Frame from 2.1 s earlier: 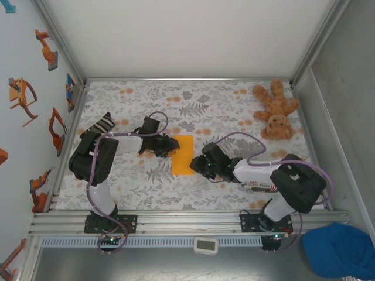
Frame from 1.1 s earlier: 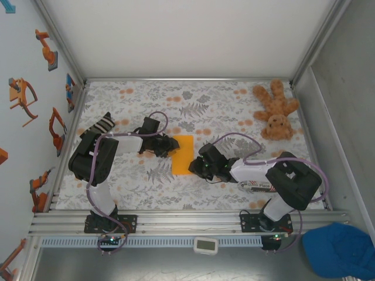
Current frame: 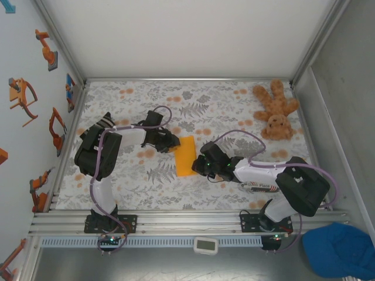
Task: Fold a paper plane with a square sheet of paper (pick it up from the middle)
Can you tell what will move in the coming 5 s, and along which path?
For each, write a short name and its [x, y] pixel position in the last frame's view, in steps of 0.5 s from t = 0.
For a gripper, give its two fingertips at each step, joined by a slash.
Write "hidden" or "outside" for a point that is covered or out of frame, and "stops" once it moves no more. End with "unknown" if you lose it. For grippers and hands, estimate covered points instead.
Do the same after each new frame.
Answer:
robot's right gripper: [193, 167]/[193, 167] [185, 161]/[185, 161] [181, 159]/[181, 159] stops

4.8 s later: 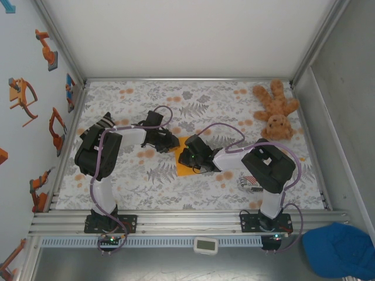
robot's left gripper: [177, 148]/[179, 147] [177, 148]/[179, 147] [177, 148]/[179, 147] [177, 148]/[179, 147] [177, 148]/[179, 147] [177, 148]/[179, 147] [170, 144]/[174, 142] [156, 144]/[160, 141] [165, 149]/[168, 146] [177, 154]/[177, 154] [177, 156]/[177, 156]

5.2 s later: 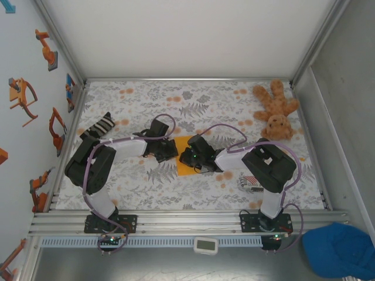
robot's left gripper: [177, 155]/[177, 155] [178, 156]/[178, 156] [178, 157]/[178, 157] [179, 156]/[179, 156] [179, 156]/[179, 156] [178, 156]/[178, 156] [180, 151]/[181, 150] [185, 166]/[185, 166] stops
robot's right gripper: [181, 159]/[181, 159] [181, 159]/[181, 159] [181, 159]/[181, 159] [185, 154]/[185, 154] [188, 156]/[188, 156] stops

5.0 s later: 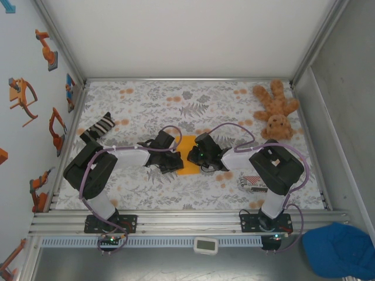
robot's left gripper: [183, 168]/[183, 168] [183, 168]/[183, 168] [183, 168]/[183, 168] [183, 168]/[183, 168] [181, 169]/[181, 169] [175, 175]/[175, 175] [181, 167]/[181, 167] stops
robot's right gripper: [189, 157]/[189, 157] [189, 150]/[189, 150] [188, 161]/[188, 161] [186, 162]/[186, 162] [186, 162]/[186, 162] [186, 162]/[186, 162] [186, 162]/[186, 162] [186, 160]/[186, 160] [184, 164]/[185, 164] [197, 153]/[197, 153] [204, 144]/[204, 144]

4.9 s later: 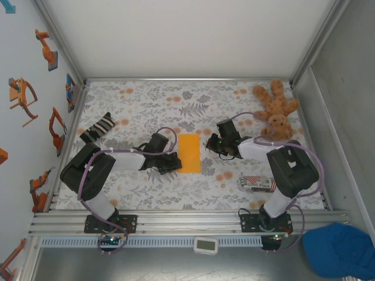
robot's left gripper: [181, 168]/[181, 168] [181, 159]/[183, 158] [181, 156]/[182, 155] stops
robot's right gripper: [208, 145]/[208, 145] [196, 151]/[200, 153] [195, 149]/[201, 152] [192, 152]/[198, 156] [190, 152]/[195, 155] [190, 152]/[196, 156] [189, 152]/[194, 156] [191, 152]/[196, 156] [189, 152]/[193, 155] [191, 152]/[193, 154] [190, 151]/[190, 151]

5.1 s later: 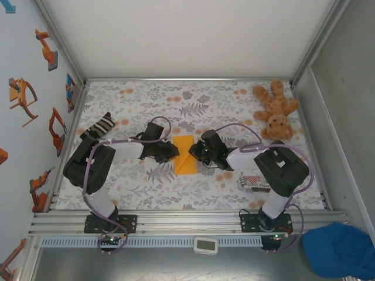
orange folded paper sheet: [185, 155] [185, 144] [181, 131] [177, 117] [176, 112] [170, 115] [154, 126] [152, 138] [157, 147] stops
robot's left gripper: [176, 156]/[179, 155] [156, 141]/[164, 133] [163, 130]/[168, 120] [171, 125]/[173, 119] [169, 121]/[169, 118] [170, 121]/[170, 121] [155, 126]/[156, 126] [150, 137]/[151, 137] [169, 151]/[175, 153] [164, 141]/[177, 138] [129, 148]/[142, 138]
robot's right gripper: [190, 151]/[190, 151] [189, 134]/[190, 134] [186, 114]/[186, 114] [184, 108]/[184, 108] [186, 108]/[186, 108] [189, 110]/[192, 114] [217, 120]/[227, 126] [228, 127]/[240, 133] [234, 136]/[245, 143] [223, 138]/[234, 145] [167, 140]/[173, 141]

